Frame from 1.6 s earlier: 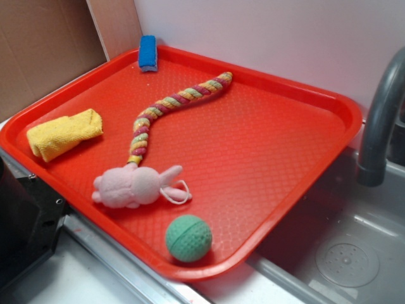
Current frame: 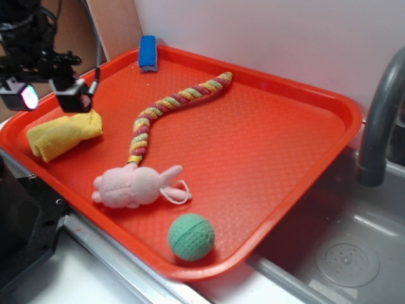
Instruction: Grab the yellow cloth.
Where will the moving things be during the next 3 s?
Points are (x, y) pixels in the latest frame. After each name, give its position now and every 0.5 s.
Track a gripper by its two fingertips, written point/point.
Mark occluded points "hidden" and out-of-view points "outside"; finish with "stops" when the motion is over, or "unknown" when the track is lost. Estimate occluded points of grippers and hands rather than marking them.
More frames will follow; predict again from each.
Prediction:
yellow cloth: (65, 134) (64, 135) (64, 137) (58, 133) (52, 90) (89, 23) (121, 9)
robot's right gripper: (34, 110)/(78, 112) (51, 138)/(93, 139) (61, 142)/(89, 142) (56, 142)/(71, 142) (32, 87)/(45, 87) (102, 22)/(114, 24) (107, 14)/(119, 16)

